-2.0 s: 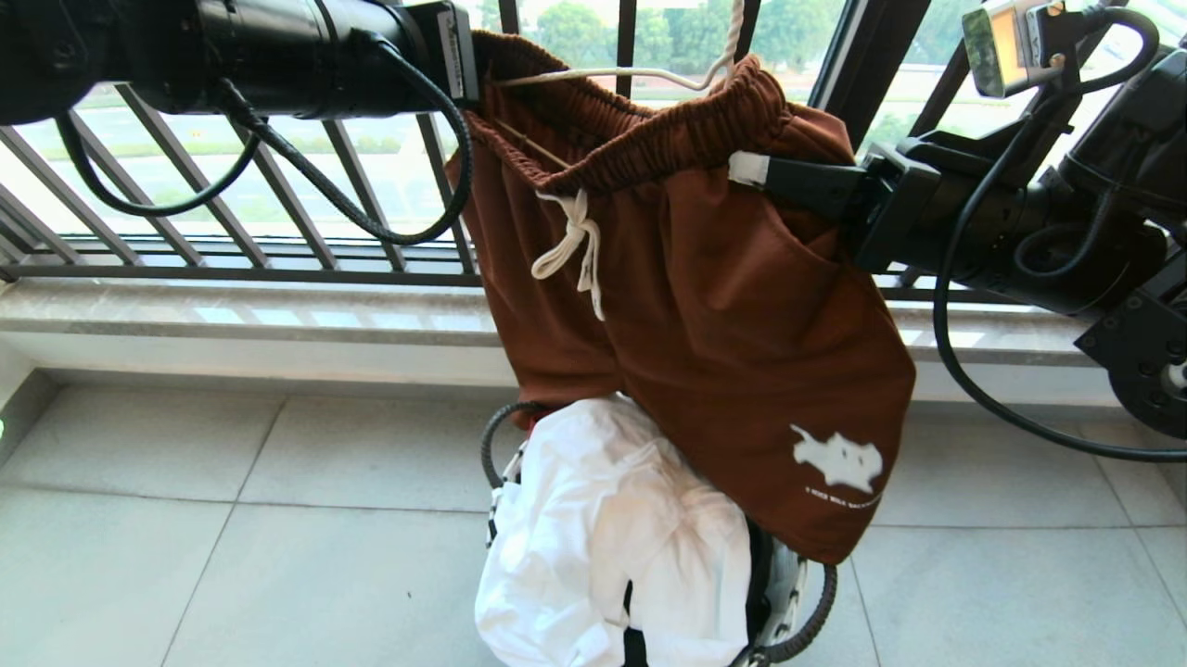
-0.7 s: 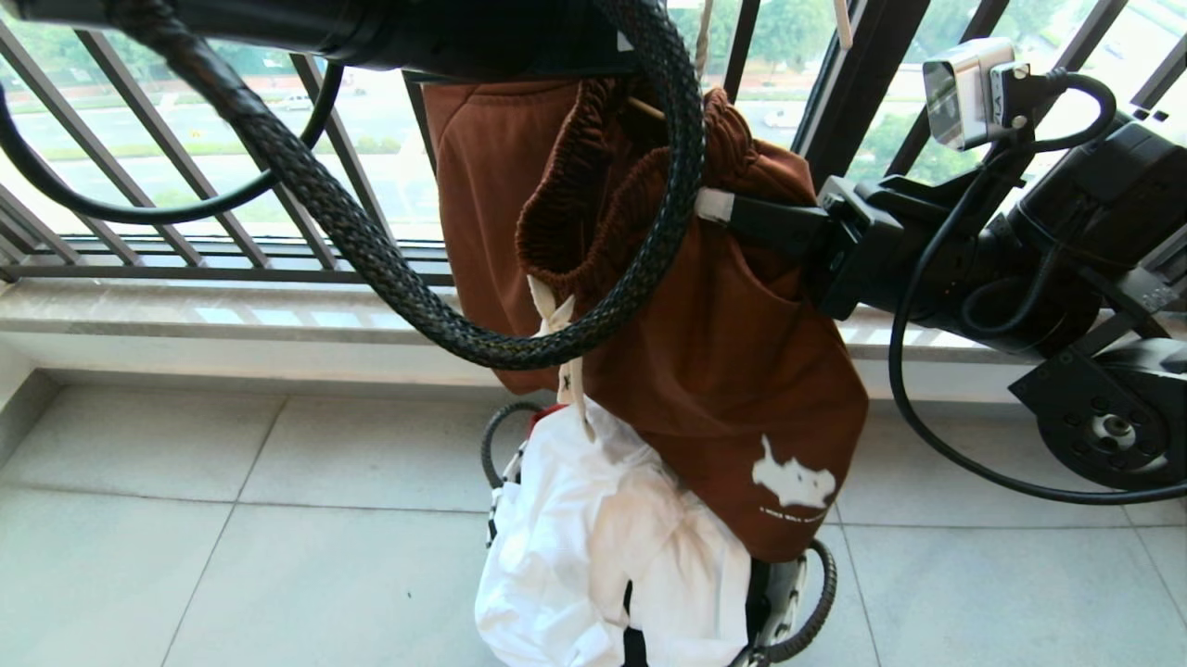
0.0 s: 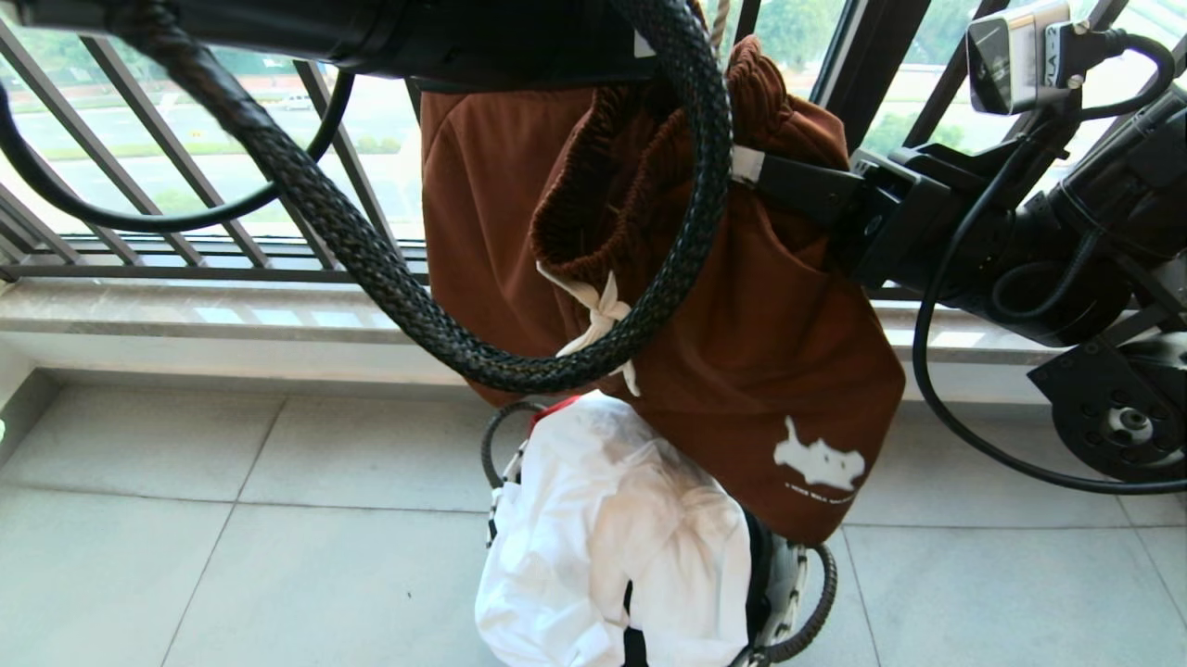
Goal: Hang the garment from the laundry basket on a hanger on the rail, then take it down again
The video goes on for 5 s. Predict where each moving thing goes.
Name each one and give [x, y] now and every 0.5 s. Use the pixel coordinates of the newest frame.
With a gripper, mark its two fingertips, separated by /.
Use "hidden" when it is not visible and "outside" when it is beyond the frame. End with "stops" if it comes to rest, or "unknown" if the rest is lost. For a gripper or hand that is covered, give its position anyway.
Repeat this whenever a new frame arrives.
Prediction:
brown drawstring shorts: [664, 274] [677, 273] [687, 267] [699, 259] [698, 258] [698, 256] [690, 252] [682, 251] [688, 256] [690, 262] [691, 268]
white wire hanger: [683, 85] [691, 81] [697, 78] [700, 80] [696, 88] [692, 96] [685, 88] [676, 83] [679, 92] [680, 102] [682, 111]
robot's left gripper: [656, 29]/[665, 28] [628, 37]/[735, 27] [580, 36]/[753, 7] [514, 60]/[705, 33] outside [353, 59]/[356, 60] [357, 103]/[359, 104] [371, 129]/[379, 138] [349, 124]/[380, 189] [385, 43]/[429, 153] [453, 58]/[490, 173]
robot's right gripper: [726, 148]/[726, 146] [735, 142]/[735, 141] [751, 130]/[751, 129] [764, 122]/[763, 121] [764, 123]/[764, 122] [763, 128]/[762, 127] [776, 120]/[773, 120] [779, 124]/[774, 124] [781, 132]/[777, 132] [775, 144]/[771, 144] [770, 152]/[766, 152]

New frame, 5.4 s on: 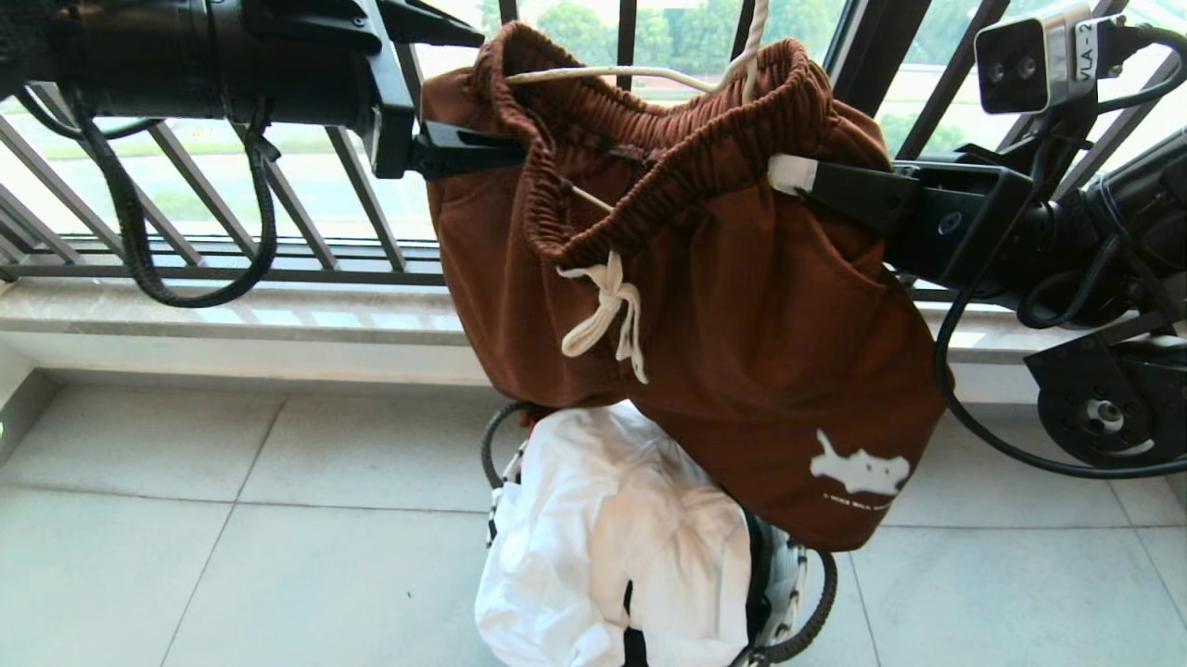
brown drawstring shorts: [692, 272] [693, 282] [690, 289] [690, 287] [686, 289] [692, 289] [686, 290] [661, 282] [629, 267] [590, 250] [544, 229]
white wire hanger: [683, 119] [686, 132] [686, 139] [686, 137] [675, 141] [676, 141] [676, 139] [669, 128] [658, 112] [637, 91] [602, 63]
robot's left gripper: [488, 34]/[536, 144] [517, 46]/[565, 152] [530, 85]/[574, 187] [532, 86]/[571, 178] [556, 134]/[563, 151] [563, 139]/[568, 152] [562, 141]/[567, 153] [557, 124]/[563, 137] [547, 104]/[553, 116] [531, 80]/[537, 91] [475, 63]/[482, 71]
robot's right gripper: [769, 159]/[765, 158] [769, 171]/[764, 171] [771, 171]/[767, 170] [771, 171]/[767, 170] [778, 164]/[774, 164] [786, 158]/[781, 157] [806, 159]/[769, 155] [847, 138]/[793, 133] [890, 105]/[839, 111] [931, 50]/[895, 70] [976, 69]/[975, 70]

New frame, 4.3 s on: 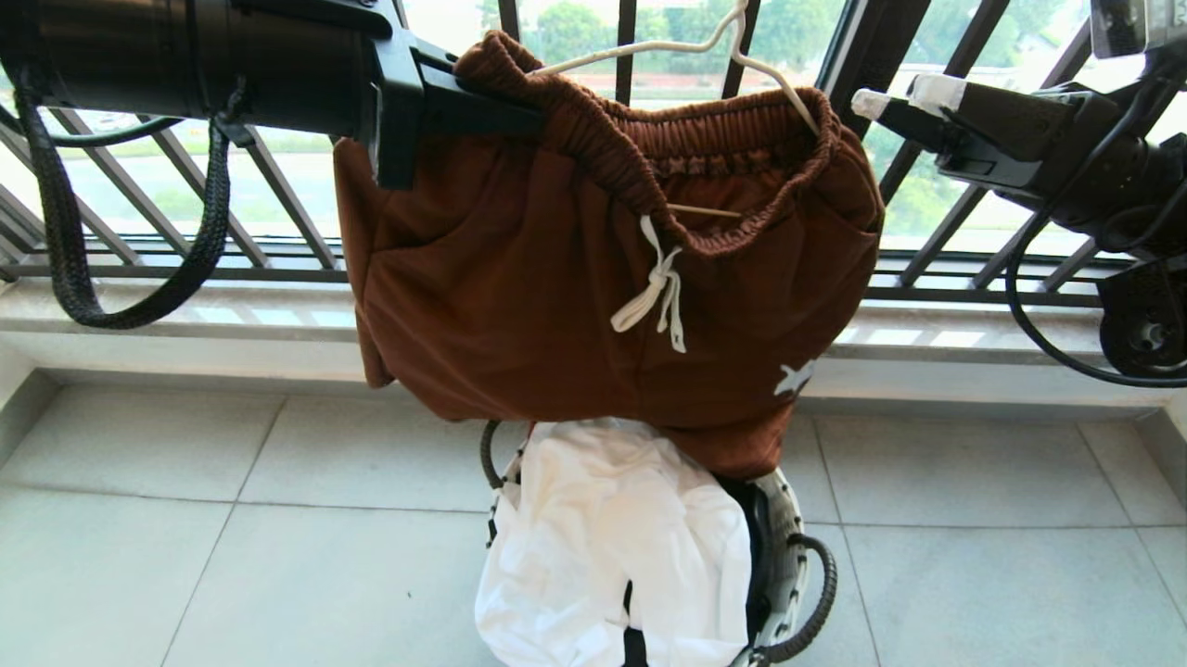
brown drawstring shorts: [612, 259] [566, 239] [529, 230] [516, 242] [515, 254] [511, 262] [506, 299] [506, 319] [514, 344] [524, 369] [524, 395]
white wire hanger: [653, 104] [618, 76] [590, 63] [583, 76] [593, 93] [593, 94] [591, 95] [591, 93] [599, 101] [606, 114] [607, 147]
robot's left gripper: [541, 93]/[547, 105] [499, 74]/[506, 84] [460, 52]/[468, 58] [464, 89]/[472, 94] [473, 102]/[480, 108] [475, 102]/[483, 108] [465, 98]/[472, 103] [458, 88]/[465, 93] [459, 105]/[467, 111] [459, 106]/[467, 112] [461, 137]/[468, 143]
robot's right gripper: [921, 79]/[867, 95] [955, 36]/[934, 52] [1005, 113]/[1004, 114] [994, 144]/[993, 145] [972, 152]/[971, 153] [958, 168]/[957, 168] [954, 178]/[954, 178] [967, 174]/[966, 175] [987, 171]/[986, 172] [1006, 165]/[1006, 166] [1009, 165]/[1009, 165]

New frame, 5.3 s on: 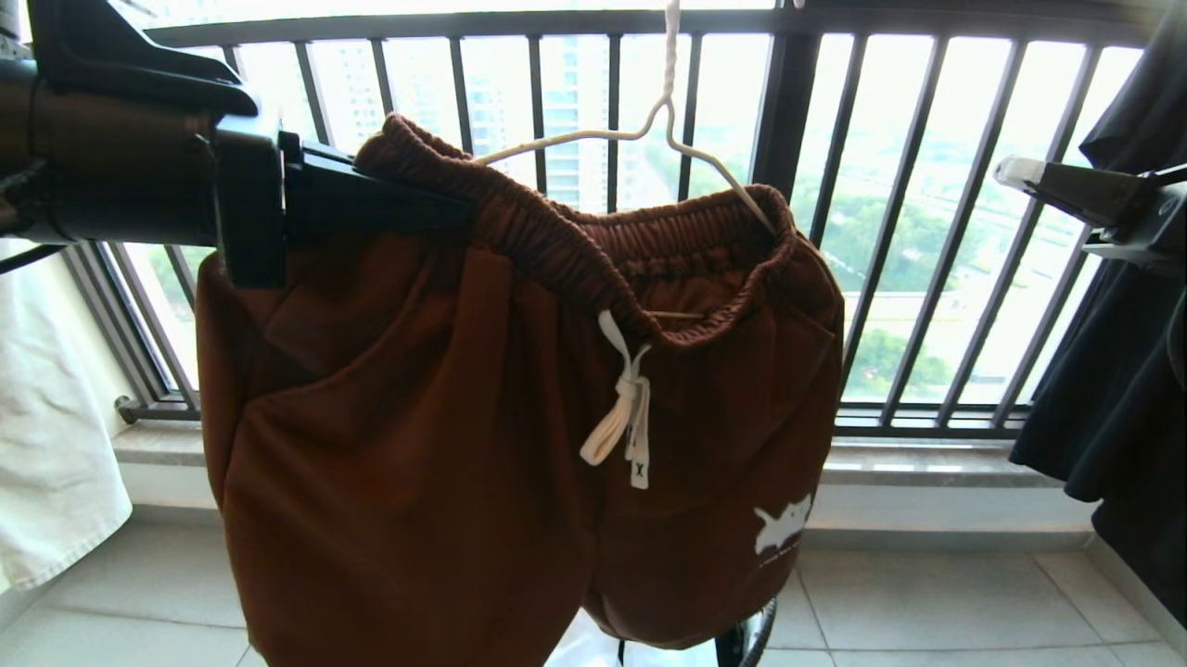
brown drawstring shorts: [514, 421] [556, 423] [599, 425] [622, 425] [609, 423] [612, 430] [611, 435] [602, 449] [591, 468] [588, 473] [566, 474]
white wire hanger: [605, 187] [606, 178] [607, 169] [609, 168] [611, 181] [605, 175] [608, 184] [604, 206] [600, 247] [598, 251] [591, 242]
robot's left gripper: [462, 192]/[468, 198] [417, 178]/[414, 181] [387, 196]/[377, 200] [380, 196]/[368, 199] [381, 213]/[369, 217] [373, 211]/[361, 217] [372, 219]/[360, 225] [373, 245]/[360, 251] [364, 301]/[351, 310] stops
robot's right gripper: [1004, 169]/[1004, 169] [993, 179]/[992, 180] [987, 189]/[987, 189] [995, 186]/[994, 186] [998, 191]/[997, 191] [966, 204]/[965, 204] [878, 241]/[877, 241] [854, 262]/[853, 262] [849, 266]/[848, 266] [866, 260]/[866, 259] [867, 268]/[866, 267]

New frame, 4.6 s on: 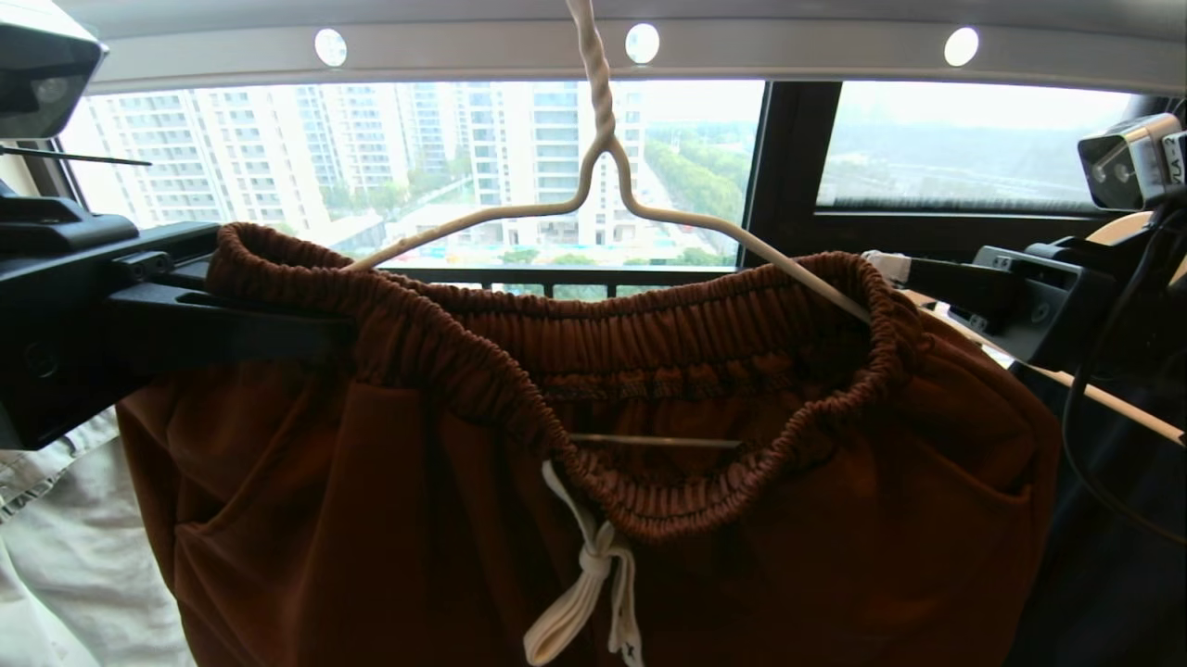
brown drawstring shorts: [588, 474] [561, 473] [524, 476] [432, 497] [367, 491] [312, 482] [278, 482] [234, 469] [185, 457] [153, 462] [151, 458]
white wire hanger: [597, 252] [589, 240] [575, 236] [502, 272] [406, 275] [325, 274] [245, 285] [136, 274] [61, 257] [40, 266] [36, 259]
robot's left gripper: [356, 305]/[341, 315] [359, 306]/[344, 317] [370, 306]/[364, 314] [300, 375]/[295, 385] [215, 382]/[214, 390] [151, 377]/[153, 381] [96, 409]/[104, 410] [2, 408]/[17, 407] outside outside outside
robot's right gripper: [868, 261]/[867, 261] [867, 268]/[867, 268] [866, 275]/[866, 274] [876, 272]/[875, 272] [865, 267]/[865, 267] [808, 292]/[808, 291] [789, 308]/[790, 307] [789, 309]/[789, 308] [792, 305]/[792, 304] [790, 307]/[790, 307] [785, 311]/[786, 311]

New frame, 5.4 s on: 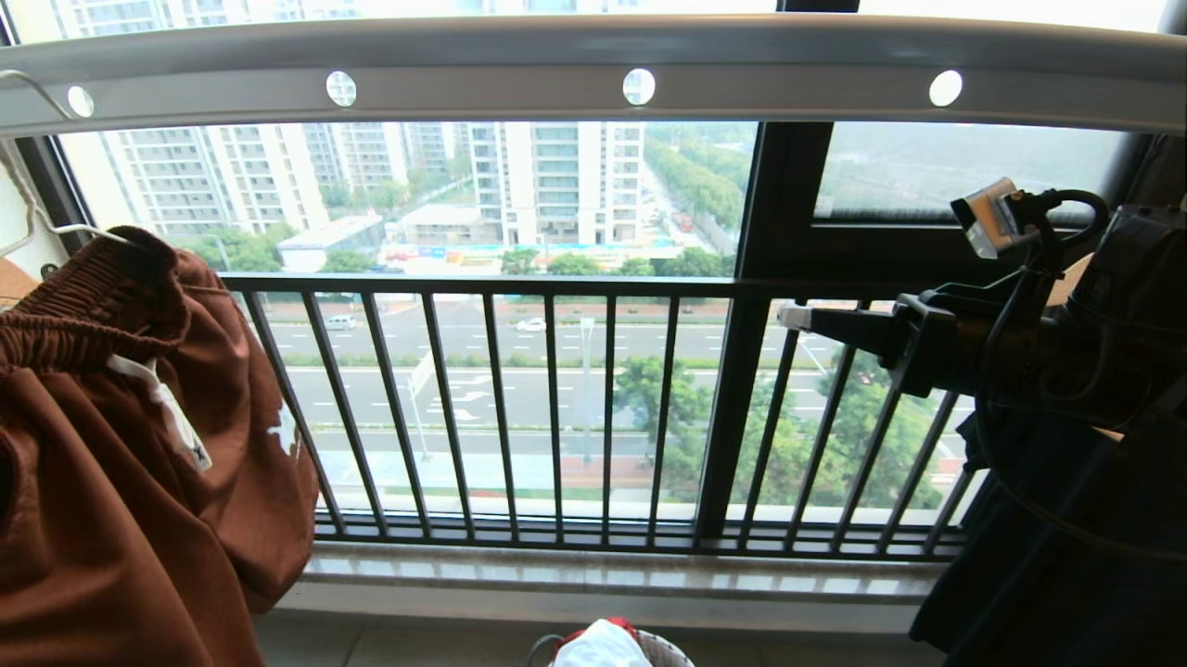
brown drawstring shorts: [148, 454] [152, 452] [160, 449] [164, 448] [176, 464] [190, 467] [178, 467] [175, 470] [182, 463] stops
white wire hanger: [33, 254] [45, 252] [54, 249] [72, 249] [99, 279] [115, 283] [119, 282] [120, 285] [134, 278] [116, 278] [116, 281]
robot's left gripper: outside outside outside [10, 334]/[28, 329] [52, 368]/[69, 363] [18, 375]/[98, 355] outside/[77, 313] outside/[25, 271] [60, 305]/[66, 304] [57, 403]/[59, 403] outside
robot's right gripper: [787, 310]/[787, 310] [788, 309]/[788, 309] [785, 314]/[785, 314] [781, 318]/[782, 318] [781, 318]/[782, 318] [782, 317]/[783, 317] [783, 316]/[783, 316] [789, 311]/[790, 311] [842, 307]/[842, 307] [985, 353]/[986, 353] outside

